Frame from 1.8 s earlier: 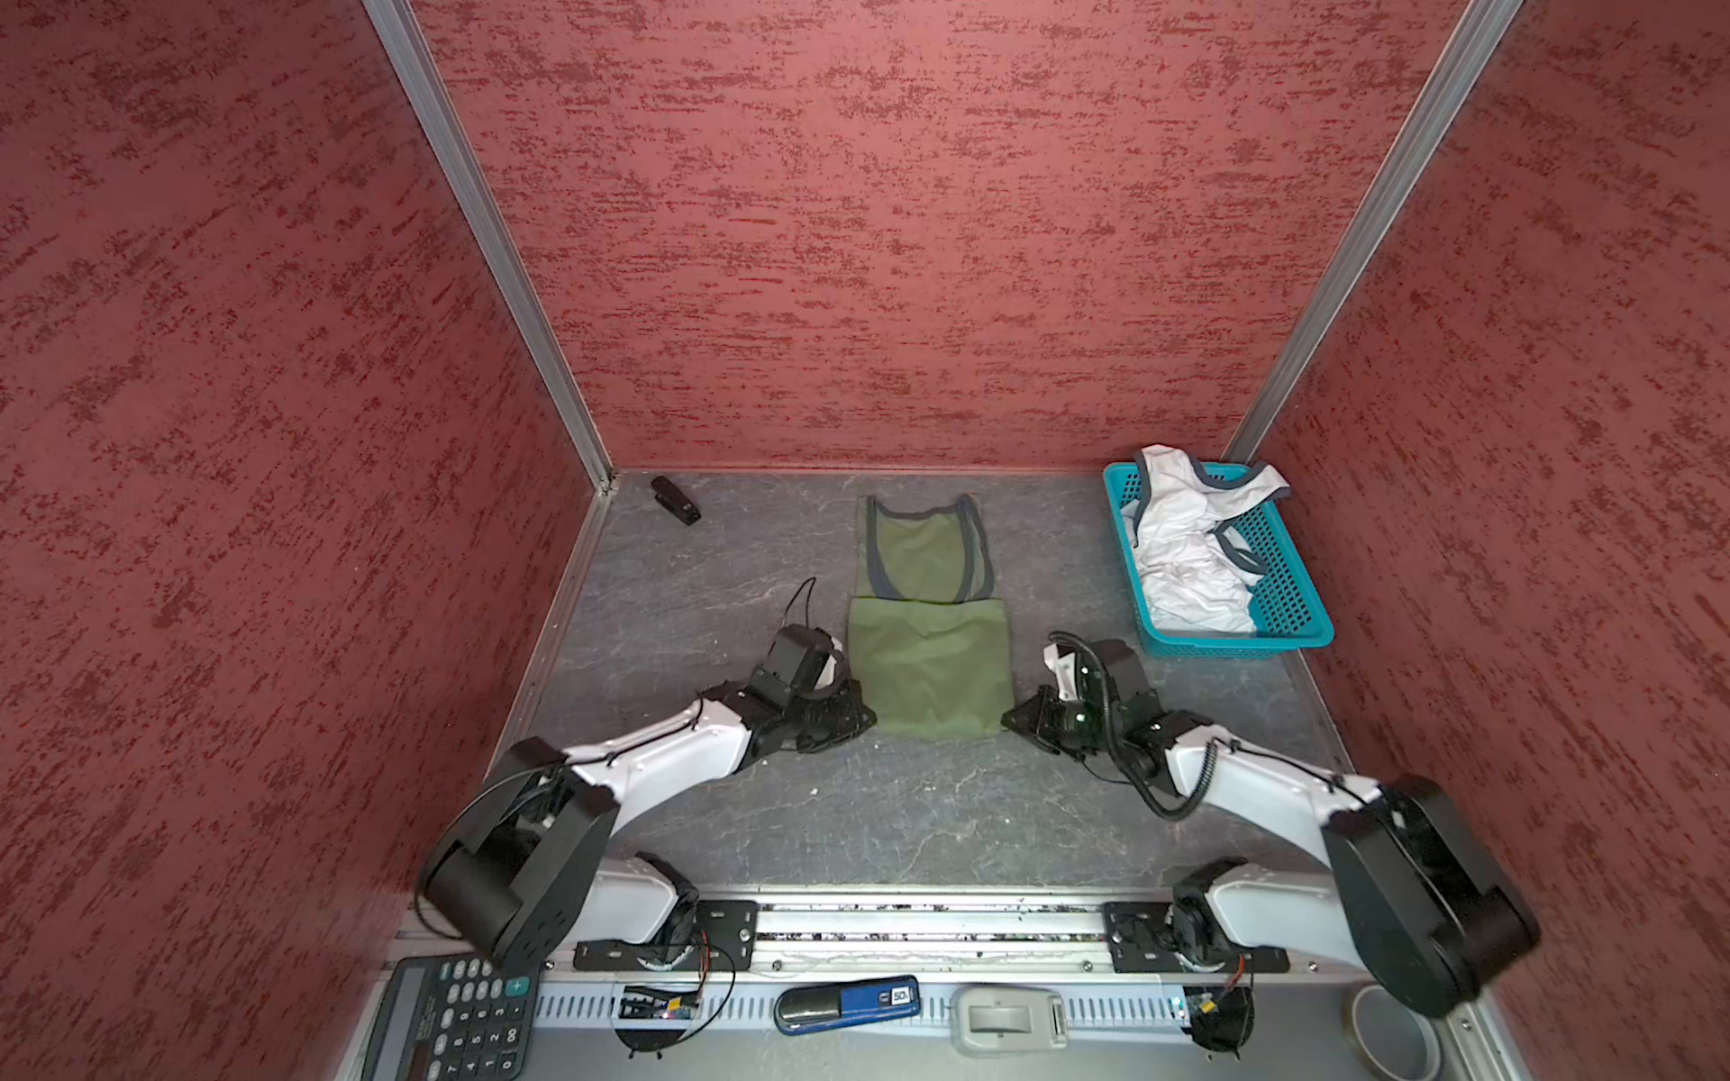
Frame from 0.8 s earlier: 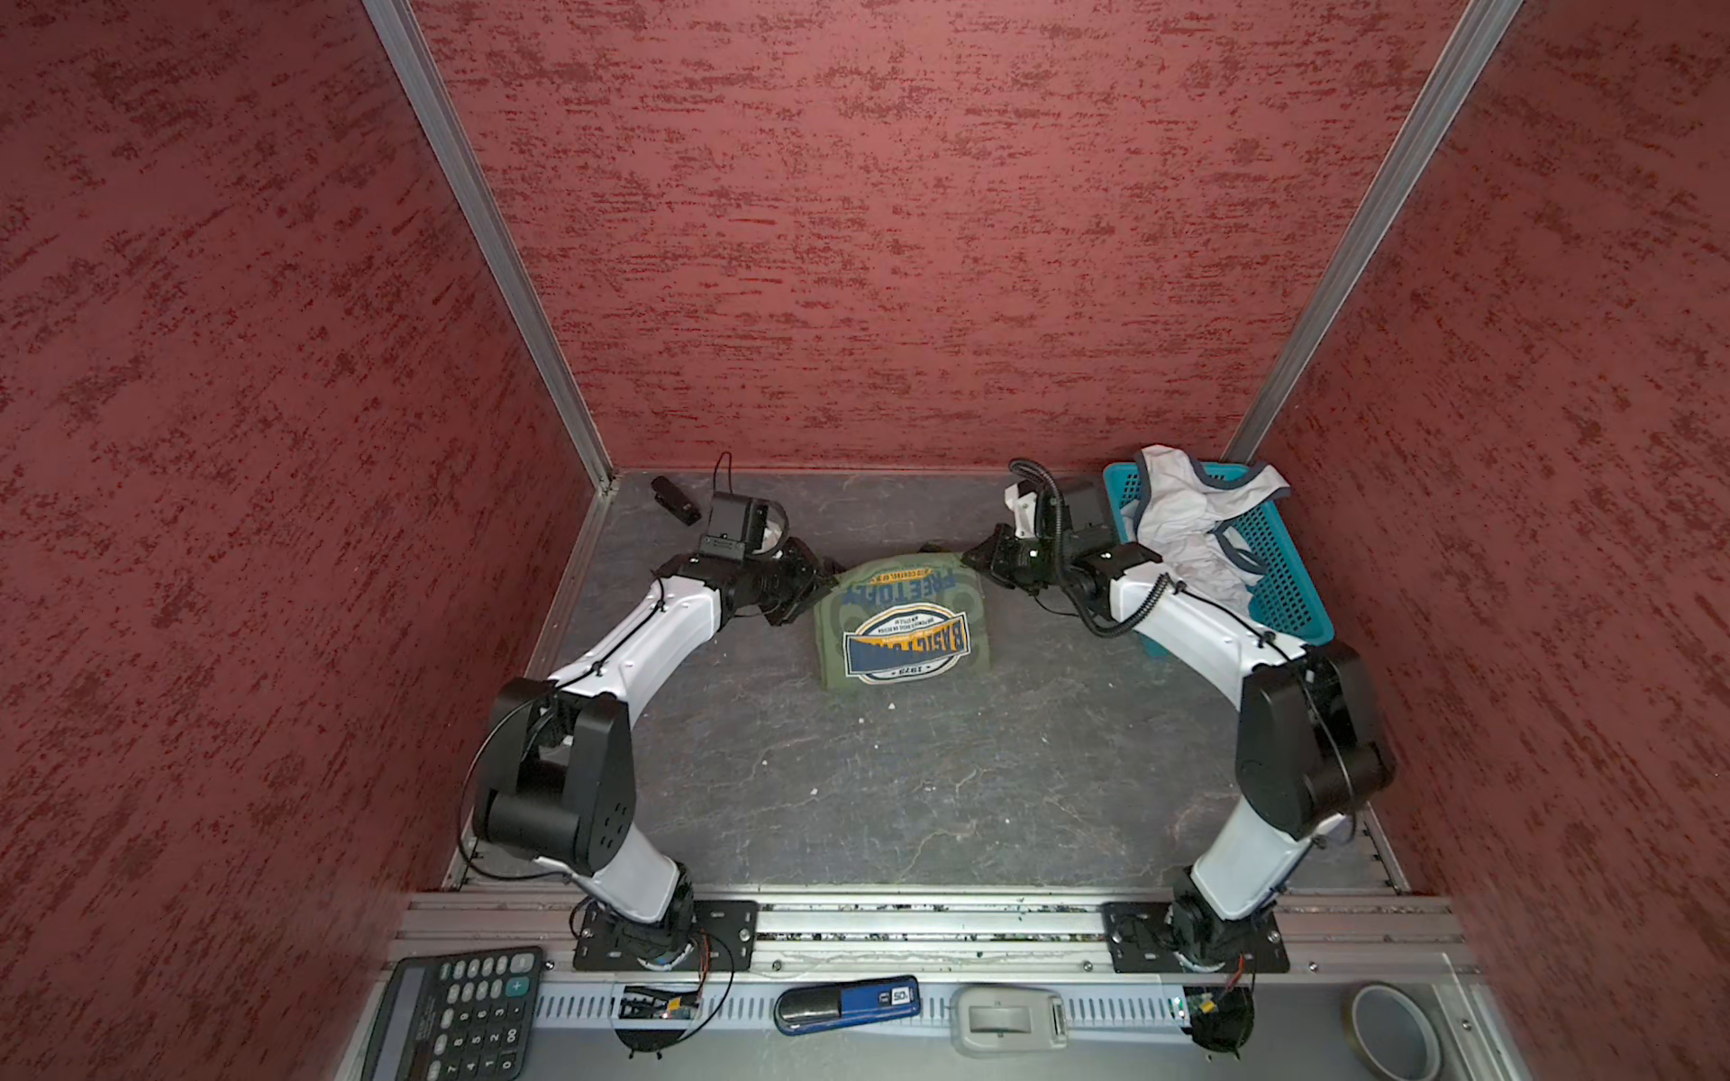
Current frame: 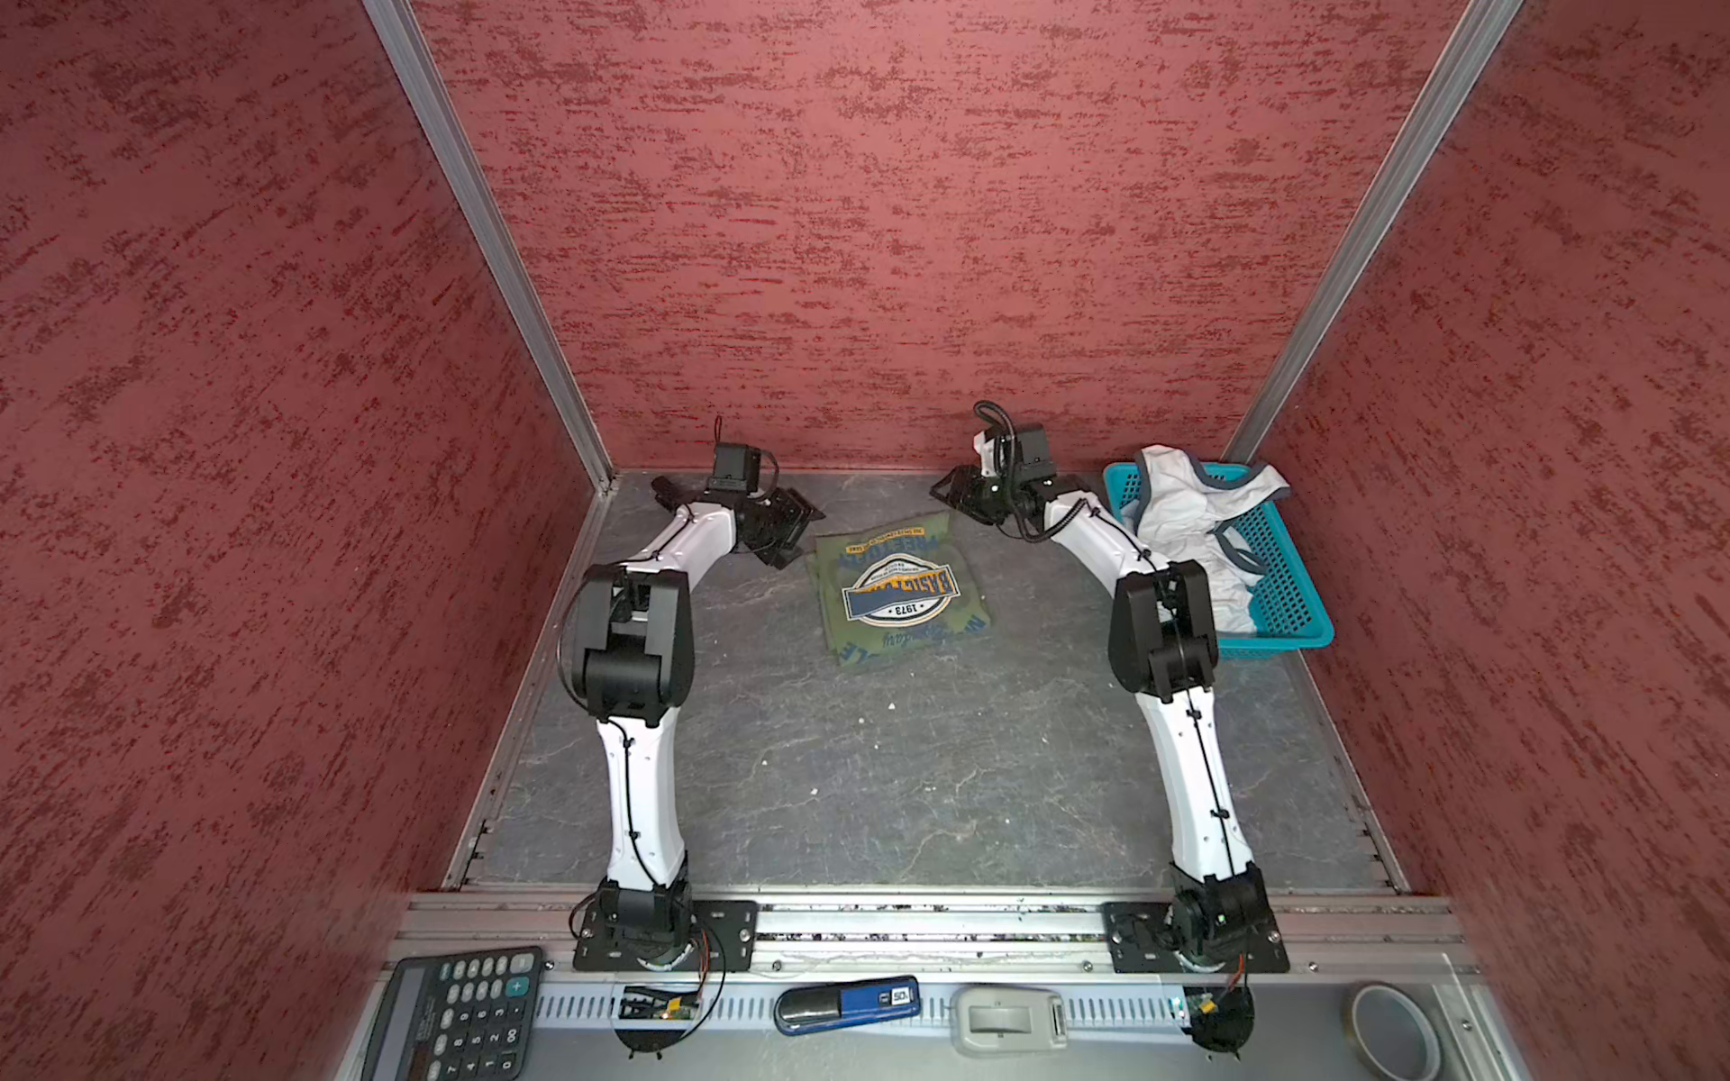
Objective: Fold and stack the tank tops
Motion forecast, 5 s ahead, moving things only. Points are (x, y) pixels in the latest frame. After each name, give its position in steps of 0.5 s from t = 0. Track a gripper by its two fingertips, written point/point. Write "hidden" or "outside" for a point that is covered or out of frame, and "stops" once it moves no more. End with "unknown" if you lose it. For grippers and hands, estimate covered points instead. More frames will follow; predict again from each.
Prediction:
green tank top: (900, 589) (900, 589) (918, 613) (937, 637) (951, 657) (951, 657) (949, 654) (937, 644) (933, 646) (929, 644) (913, 634)
robot's left gripper: (803, 548)/(823, 515) (820, 554)/(853, 530) (808, 563)/(840, 544) (863, 579)/(891, 568) (852, 594)/(889, 583) (872, 592)/(898, 585) (880, 590)/(880, 590) (857, 578)/(858, 578) (834, 590)/(853, 580) (871, 580)/(902, 568) (838, 588)/(866, 574)
robot's right gripper: (935, 488)/(956, 499) (941, 506)/(969, 514) (932, 514)/(962, 519) (953, 562)/(978, 569) (988, 597)/(1020, 607) (992, 582)/(1016, 589) (1002, 584)/(1003, 584) (995, 570)/(996, 571) (982, 572)/(1007, 578) (968, 561)/(992, 565) (991, 578)/(1017, 584)

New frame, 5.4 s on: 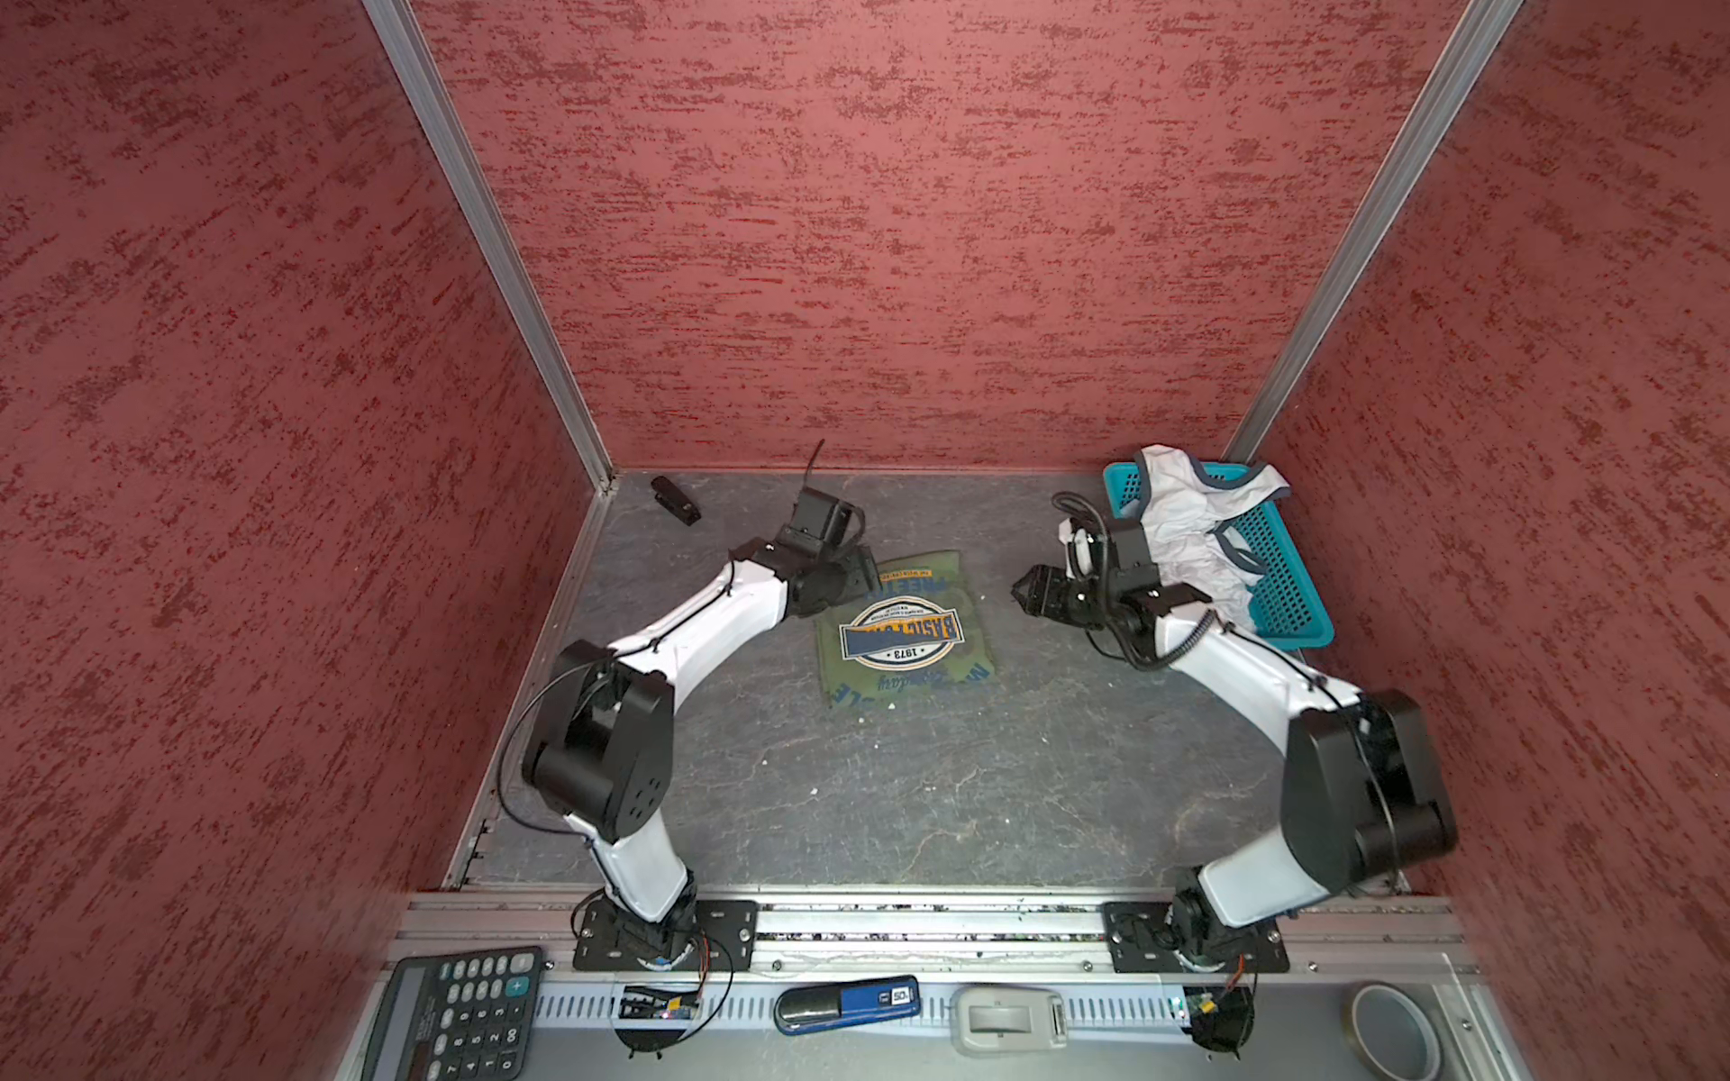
green tank top: (900, 630) (900, 630) (898, 624) (824, 588) (765, 558) stops
robot's left gripper: (828, 594)/(875, 577) (936, 674)/(989, 692) (903, 657)/(946, 684) (800, 613)/(842, 627) (771, 590)/(817, 600) (757, 605)/(809, 589) (797, 663)/(855, 658) (766, 681)/(827, 679) stops
robot's right gripper: (1012, 590)/(1046, 599) (1039, 691)/(1075, 707) (1043, 686)/(1080, 704) (1041, 688)/(1077, 706) (1041, 688)/(1078, 707) (1044, 686)/(1083, 705) (1114, 551)/(1169, 571) (1162, 529)/(1217, 557) (1162, 557)/(1207, 580) (1179, 565)/(1185, 569) (1178, 506)/(1185, 510)

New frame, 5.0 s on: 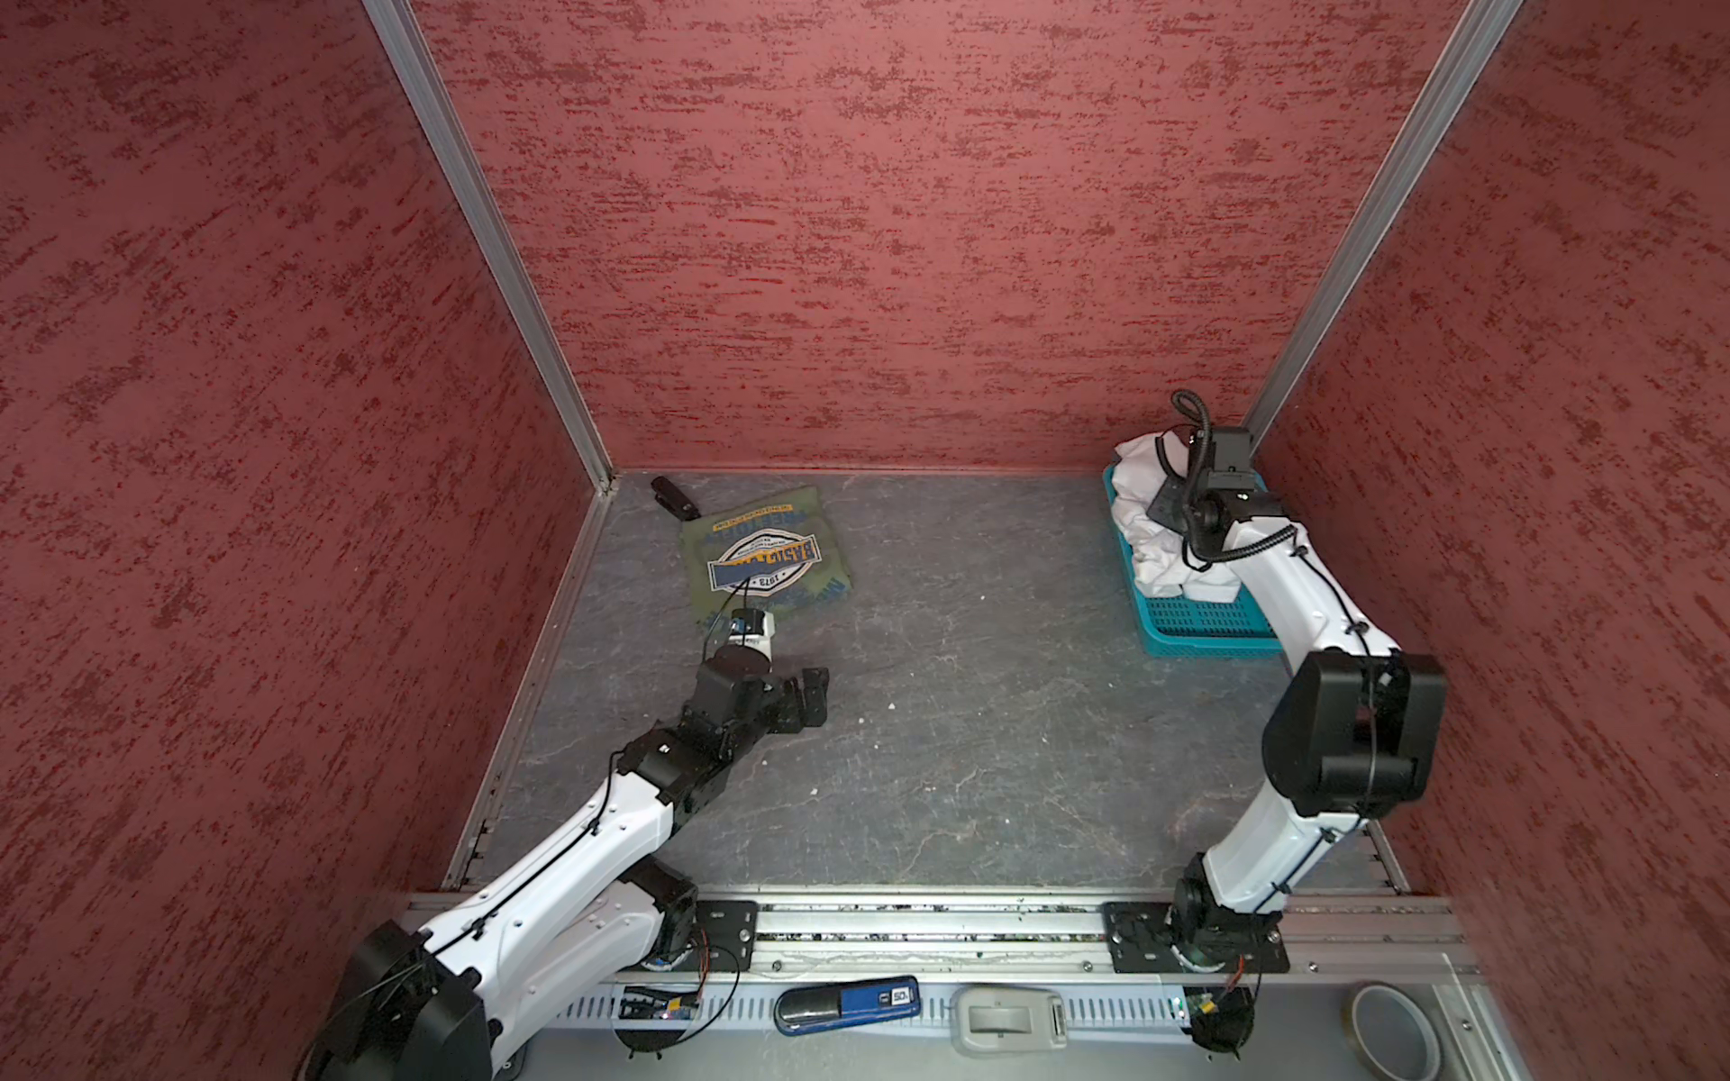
white tank top: (1176, 519) (1050, 485) (966, 632) (951, 670) (951, 670) (964, 672) (965, 600) (900, 662) (880, 658) (891, 544) (890, 629)
robot's left gripper: (762, 676)/(826, 675) (758, 674)/(822, 672) (772, 685)/(834, 681) (808, 684)/(864, 668) (788, 685)/(830, 662) (829, 649)/(833, 646) (828, 497)/(830, 497) (710, 594)/(711, 593) (706, 600)/(707, 599) (638, 423)/(639, 422) (692, 683)/(700, 672)
robot's right gripper: (1178, 506)/(1185, 510) (1095, 439)/(1105, 441) (995, 674)/(1050, 669) (968, 625)/(1009, 630) (960, 649)/(962, 650) (976, 650)/(976, 651) (1030, 533)/(1032, 533) (985, 640)/(1032, 639) (986, 733)/(1004, 733) (1125, 454)/(1127, 454) (1032, 710)/(1033, 710)

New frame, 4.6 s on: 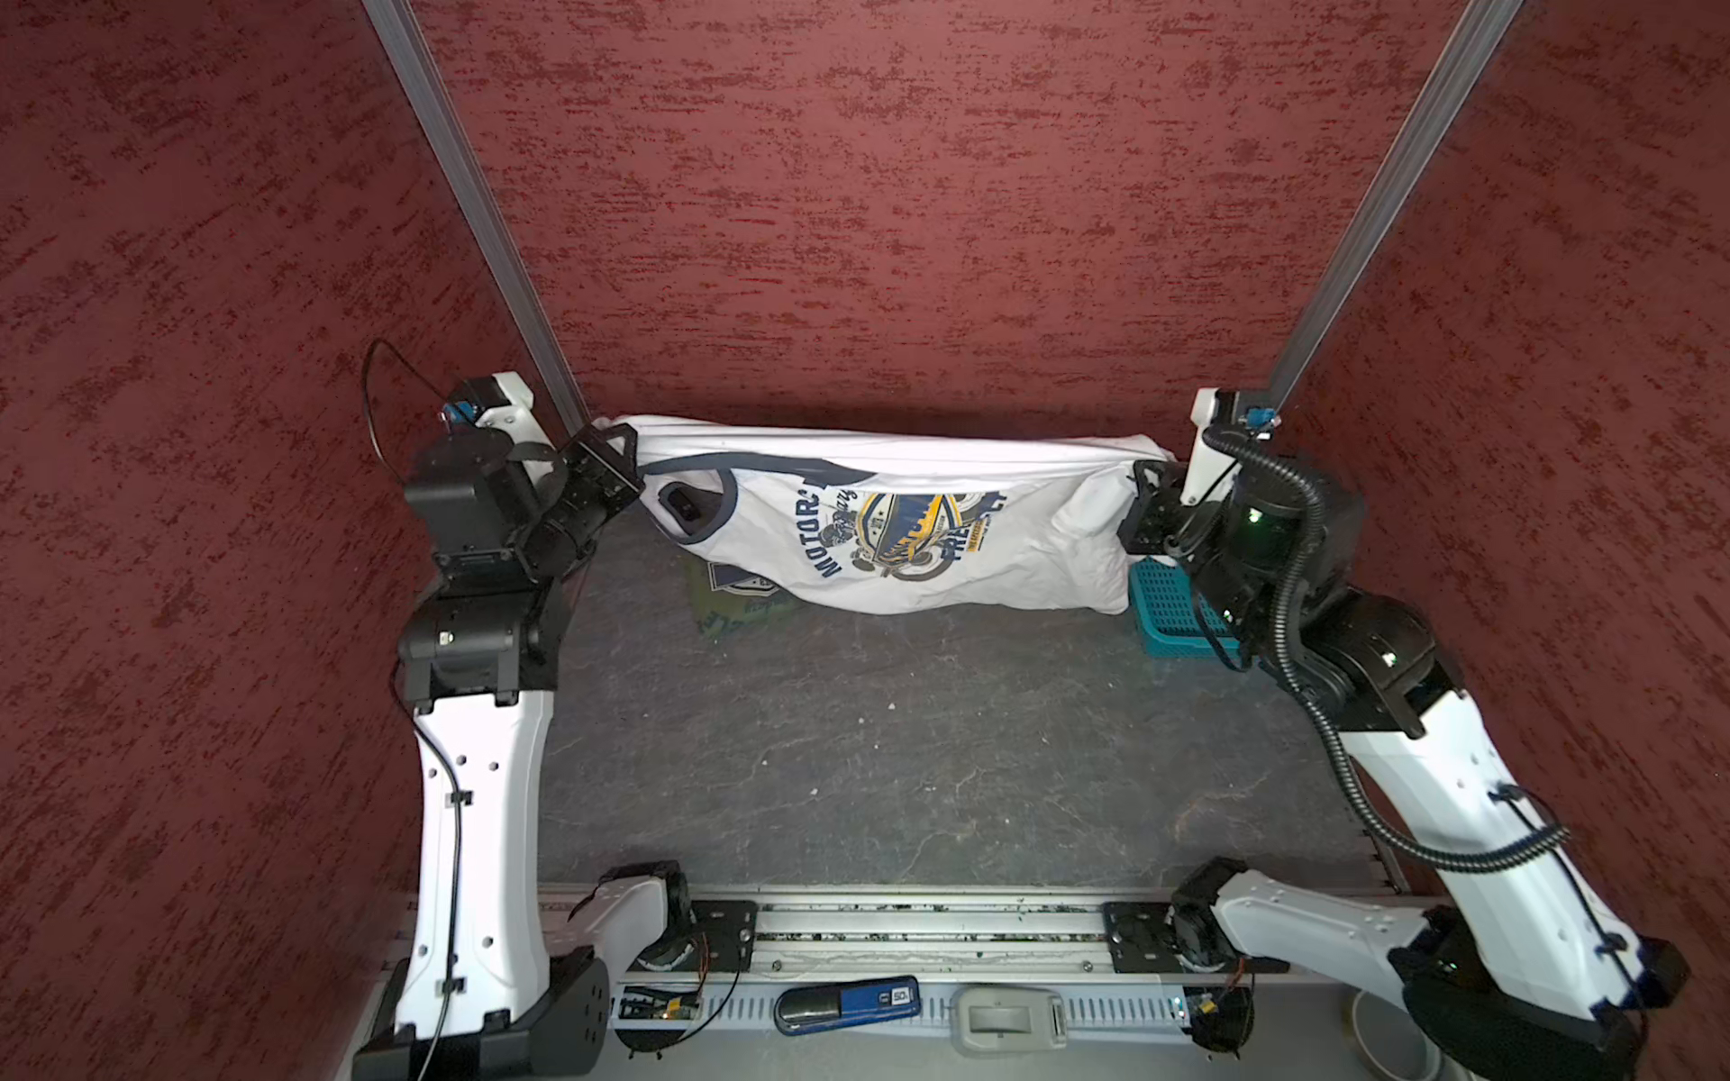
white tank top: (895, 516) (889, 657) (874, 651) (868, 644) (873, 636) stops
robot's left gripper: (629, 433)/(630, 432) (687, 705)/(702, 682) (793, 686)/(833, 672) (854, 782)/(896, 775) (843, 671)/(867, 663) (871, 661)/(906, 654) (877, 670)/(904, 663) (868, 630)/(870, 630) (841, 623)/(843, 622) (816, 625)/(818, 624) (796, 617)/(798, 616)
robot's right gripper: (1133, 464)/(1134, 464) (1031, 726)/(1032, 725) (1003, 660)/(1004, 659) (1006, 649)/(1007, 649) (1001, 598)/(1008, 598) (1000, 586)/(1015, 586) (1001, 585)/(1017, 586) (1011, 592)/(1049, 595) (957, 689)/(1001, 692) (986, 645)/(998, 646) (1069, 609)/(1070, 609)

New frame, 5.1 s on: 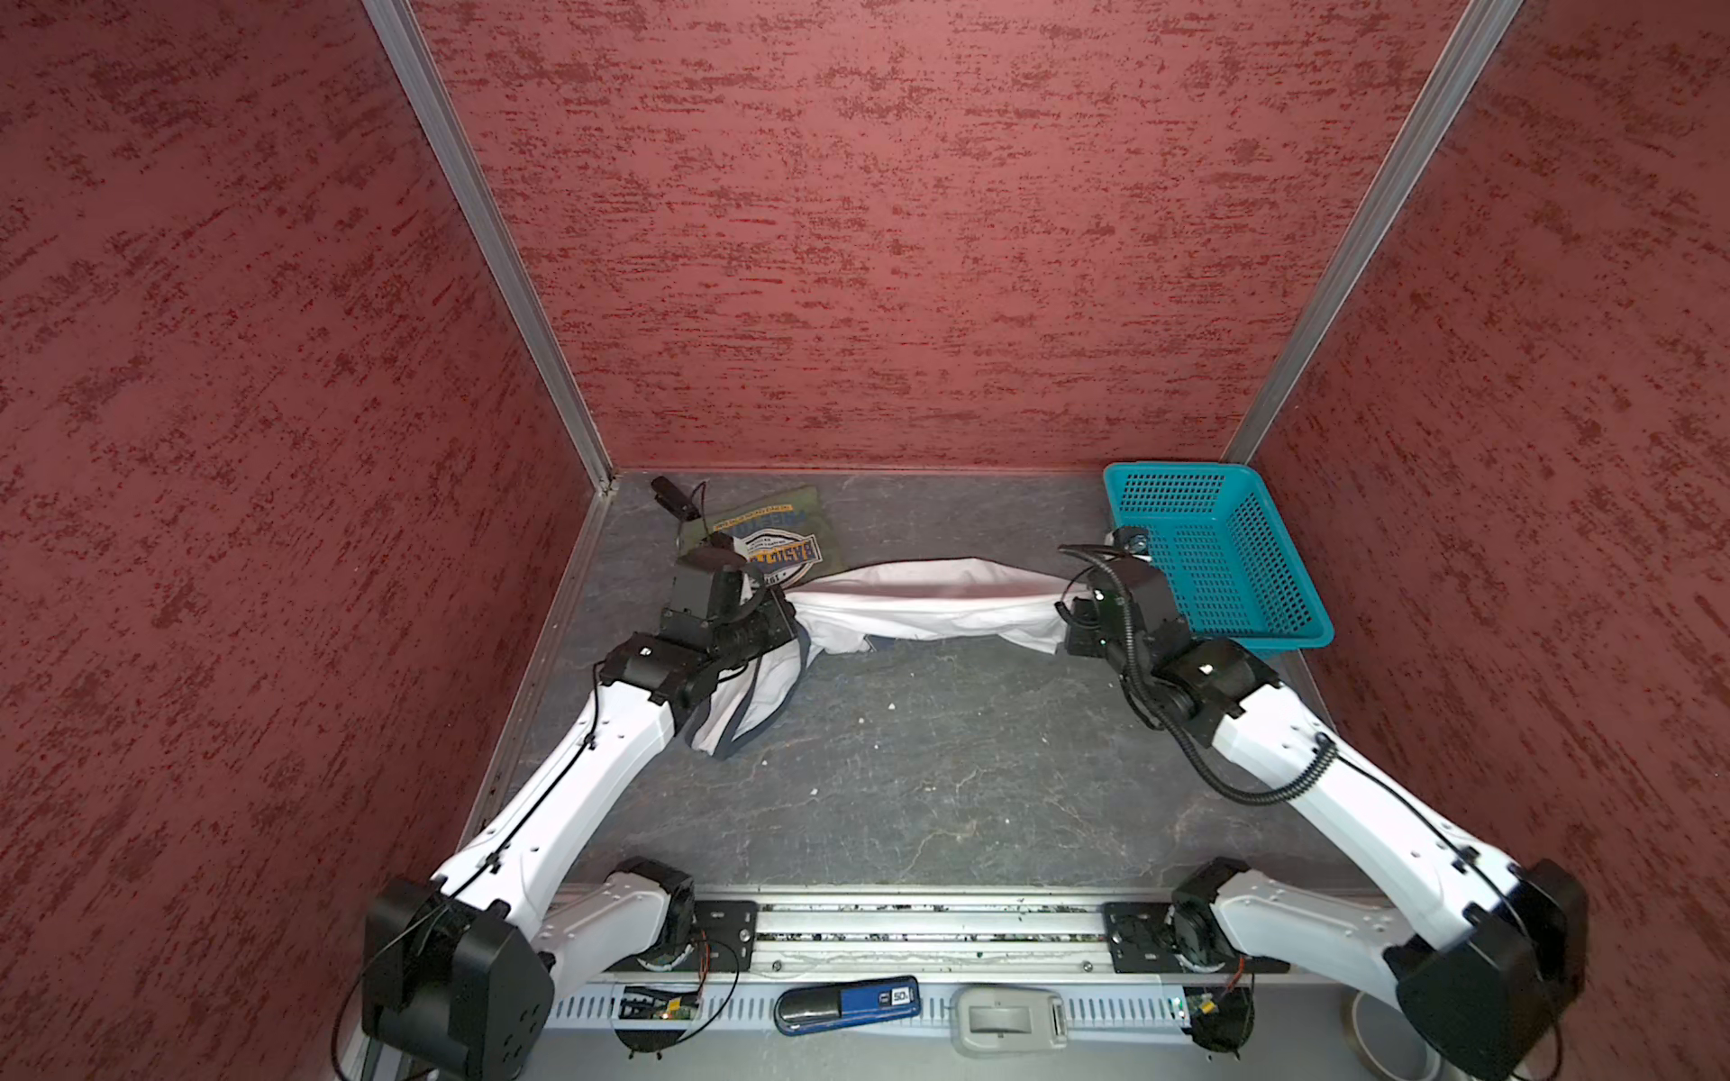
robot's left gripper: (790, 611)/(791, 610) (793, 588)/(794, 588) (791, 594)/(793, 593) (791, 606)/(793, 605) (797, 604)/(799, 603) (803, 595)/(804, 594) (764, 571)/(766, 570) (814, 565)/(823, 561) (817, 580)/(830, 574) (815, 556)/(826, 551) (820, 548)/(821, 547)
robot's right gripper: (1089, 604)/(1091, 604) (1067, 596)/(1068, 596) (1015, 584)/(1039, 588) (1007, 603)/(1024, 620) (1008, 580)/(1011, 583) (1011, 585)/(1012, 585) (1087, 553)/(1087, 553) (1074, 578)/(1075, 578) (1070, 571)/(1070, 571) stops

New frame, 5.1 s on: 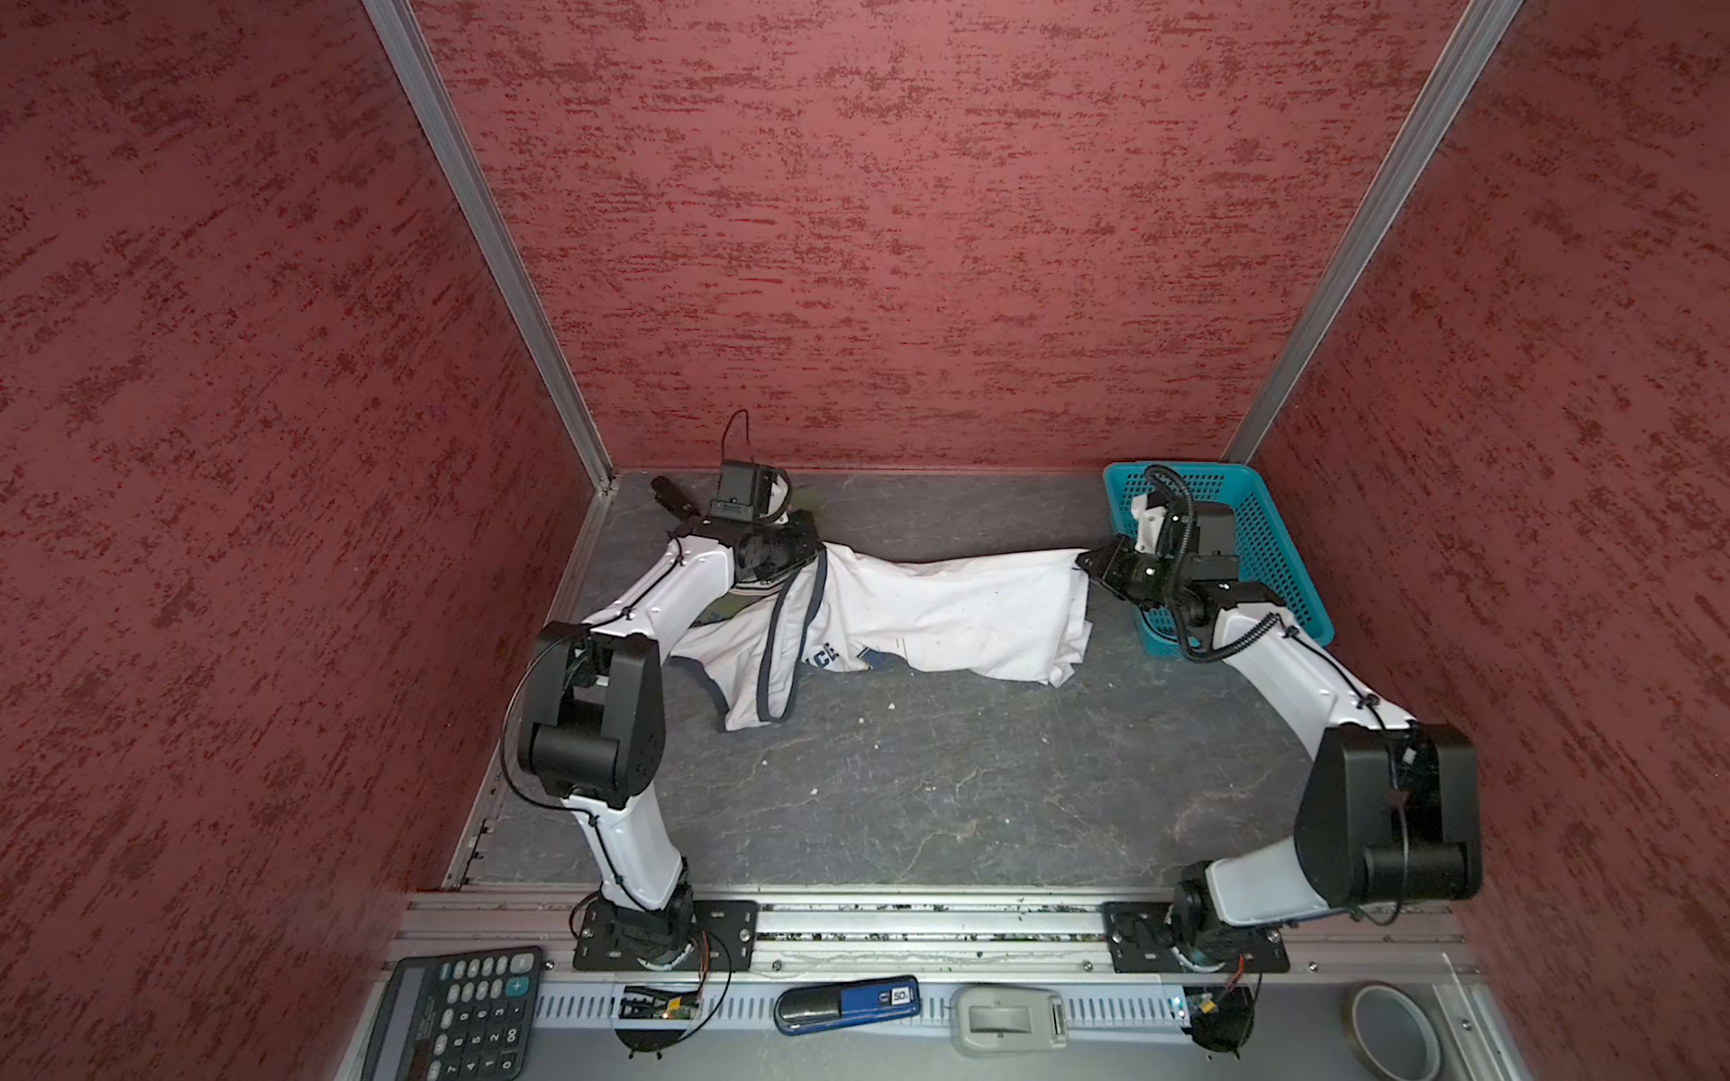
white tank top: (884, 622) (884, 619) (894, 609) (930, 554) (951, 578) (959, 610) (949, 606) (942, 606) (951, 622) (957, 634) (959, 639)
robot's left gripper: (820, 547)/(820, 546) (823, 562)/(832, 557) (828, 554)/(830, 553) (735, 483)/(736, 483) (714, 446)/(715, 446) (763, 358)/(764, 358) (795, 462)/(796, 462) (871, 715)/(875, 715) (875, 726)/(882, 726) (839, 709)/(883, 705) (721, 671)/(757, 644)
robot's right gripper: (1078, 558)/(1078, 558) (1080, 553)/(1080, 553) (1084, 556)/(1084, 556) (1180, 470)/(1180, 470) (1261, 423)/(1262, 423) (1196, 356)/(1197, 356) (1163, 457)/(1163, 457) (1115, 680)/(1115, 681) (1155, 715)/(1155, 715) (1170, 686)/(1208, 735) (1132, 655)/(1167, 695)

